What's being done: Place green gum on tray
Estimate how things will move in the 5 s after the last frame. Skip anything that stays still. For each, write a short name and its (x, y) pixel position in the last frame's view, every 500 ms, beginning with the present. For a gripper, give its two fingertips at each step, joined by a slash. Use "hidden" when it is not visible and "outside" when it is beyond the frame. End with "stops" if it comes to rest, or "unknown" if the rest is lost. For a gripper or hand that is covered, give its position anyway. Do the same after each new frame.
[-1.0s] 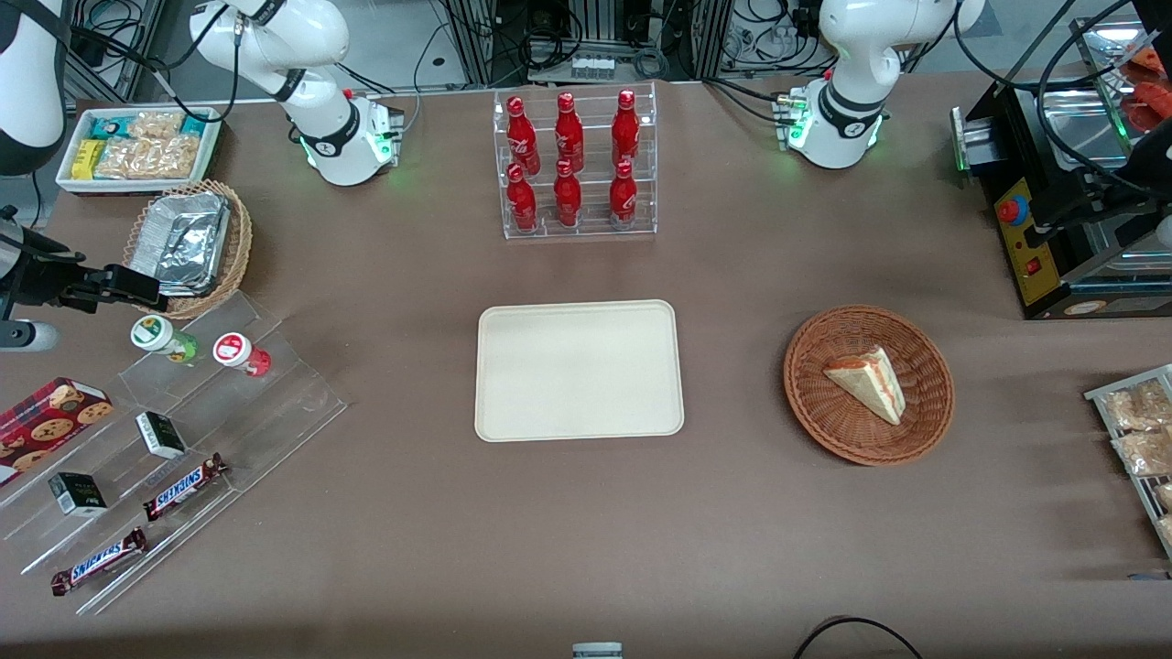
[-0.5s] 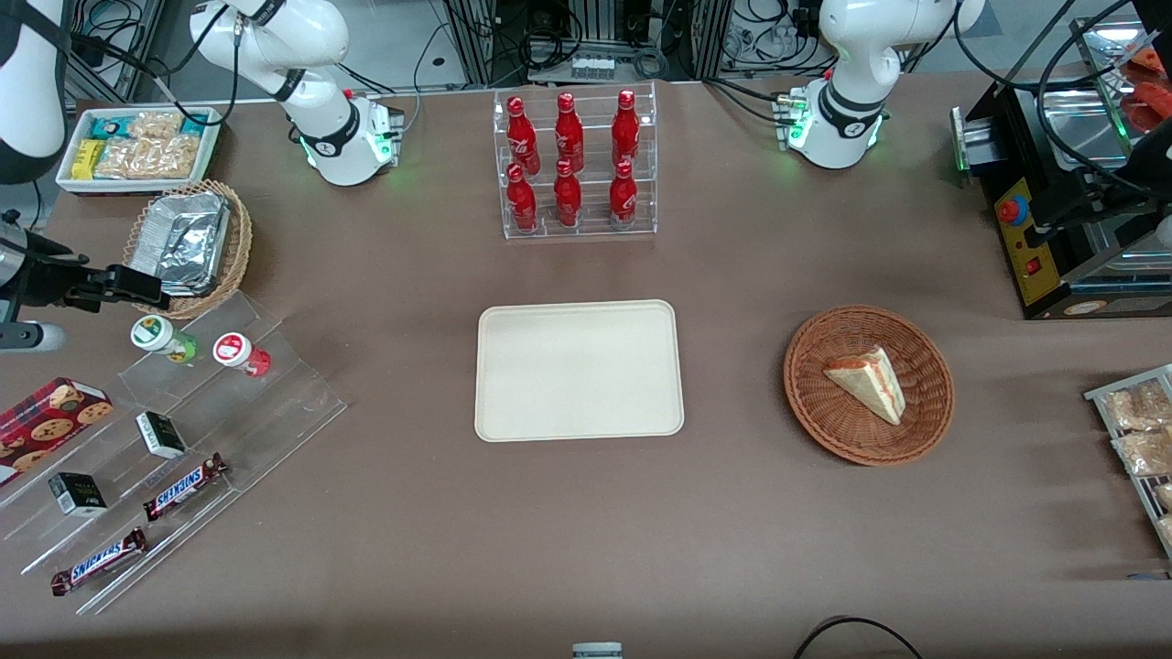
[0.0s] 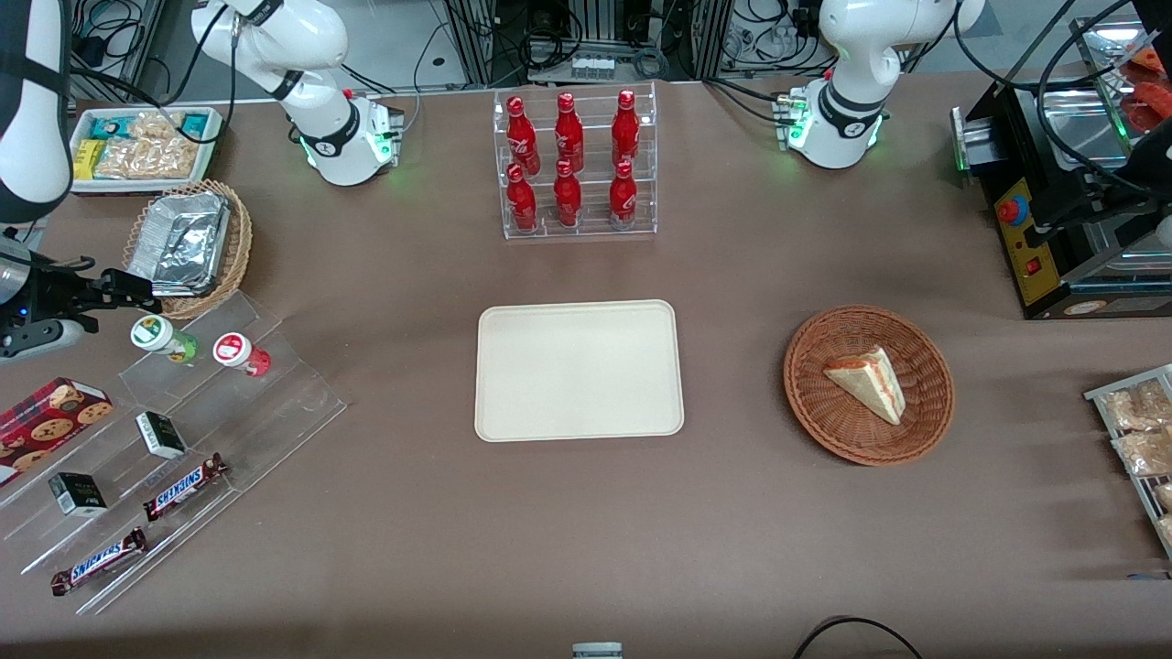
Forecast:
green gum bottle with white lid: (163, 339) (163, 339) (163, 339) (163, 339) (163, 339) (157, 337) (139, 332) (162, 329) (299, 329) (421, 333) (510, 339)
gripper: (100, 325)/(158, 309) (114, 343)/(167, 316) (123, 348)/(176, 318) (124, 348)/(176, 318) (130, 350)/(179, 321) (142, 347)/(174, 329) (120, 342)/(153, 322) (136, 336)/(170, 315) (273, 332)/(306, 315) (399, 332)/(433, 321) (503, 338)/(535, 333)

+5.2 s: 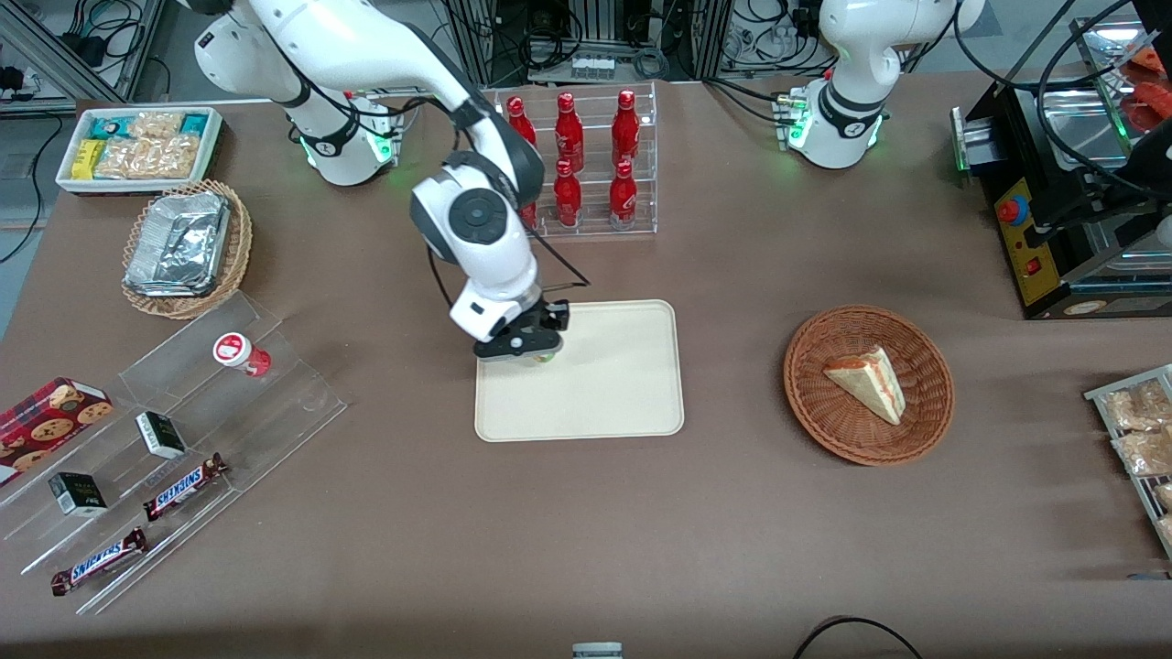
green gum bottle with white lid: (540, 341) (573, 342) stops
gripper: (522, 342)/(553, 338) (559, 341)/(588, 337) (560, 345)/(590, 340) (556, 349)/(586, 345) (541, 354)/(589, 349) (518, 341)/(569, 336) (408, 310)/(467, 302) (267, 292)/(329, 282) (157, 277)/(219, 271) (89, 275)/(152, 273) (92, 302)/(157, 301)

